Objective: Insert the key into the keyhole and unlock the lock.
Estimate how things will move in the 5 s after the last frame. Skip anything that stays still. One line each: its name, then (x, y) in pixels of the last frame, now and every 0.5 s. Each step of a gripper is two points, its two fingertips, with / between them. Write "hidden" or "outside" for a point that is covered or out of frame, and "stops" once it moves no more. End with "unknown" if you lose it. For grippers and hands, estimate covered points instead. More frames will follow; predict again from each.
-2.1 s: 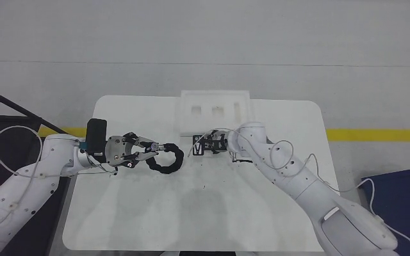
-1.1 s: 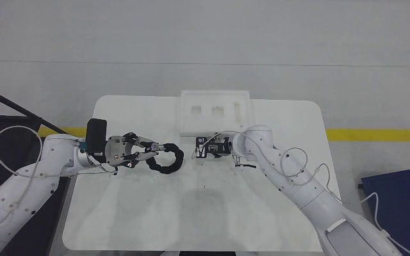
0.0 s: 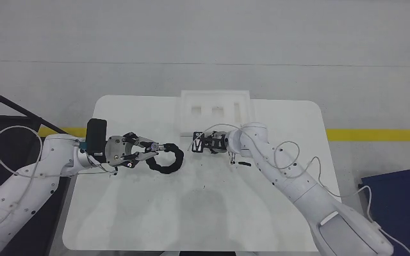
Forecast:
small key: hidden hidden (236, 129) (239, 126) (242, 124) (243, 124) (243, 124) (240, 125) (236, 127) (238, 128) (242, 127)
robot's right gripper: (203, 144)/(203, 144) (211, 141)/(211, 140) (233, 126)/(233, 126) (238, 123)/(239, 123) (242, 119)/(242, 119) (241, 120)/(241, 120) (242, 121)/(242, 121) (234, 125)/(256, 107) (227, 131)/(247, 121) (232, 129)/(246, 123) (241, 126)/(242, 126)

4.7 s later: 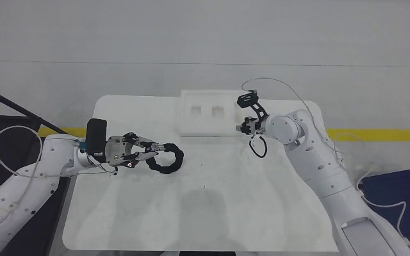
lock with black fabric-covered loop: (165, 158) (165, 158) (165, 158) (165, 158) (165, 158) (168, 158) (188, 167) (207, 161) (224, 152) (228, 152) (231, 151)
small key: (240, 128) (243, 126) (244, 126) (240, 130) (245, 143) (248, 148) (254, 150) (256, 150) (256, 149) stops
robot's left gripper: (158, 145)/(158, 147) (158, 145)/(158, 147) (158, 145)/(158, 147) (158, 145)/(158, 147) (158, 145)/(158, 147) (158, 145)/(158, 147) (185, 160)/(185, 162) (213, 158)/(213, 159) (232, 146)/(232, 147) (236, 145)/(236, 147) (238, 145)/(238, 147)
robot's right gripper: (234, 129)/(245, 125) (242, 125)/(242, 125) (245, 123)/(246, 123) (240, 130)/(241, 129) (246, 145)/(246, 145) (250, 146)/(250, 146) (255, 149)/(256, 149) (255, 150)/(256, 150) (256, 148)/(257, 148) (257, 148)/(258, 147) (257, 143)/(257, 143)

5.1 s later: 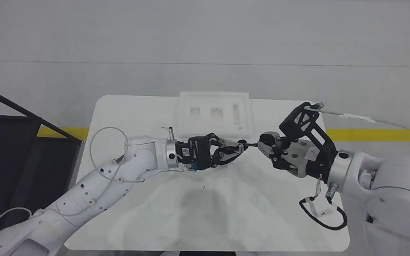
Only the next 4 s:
small key: (256, 145) (255, 146) (254, 147) (254, 149) (255, 153) (254, 154) (253, 153) (248, 152) (243, 152)
robot's right gripper: (256, 144)/(256, 144) (255, 145)/(255, 145) (253, 147)/(254, 147) (254, 148)/(254, 148) (256, 154)/(256, 153) (255, 154)/(255, 154) (254, 153)/(254, 153) (251, 154)/(251, 153) (244, 155)/(257, 142)

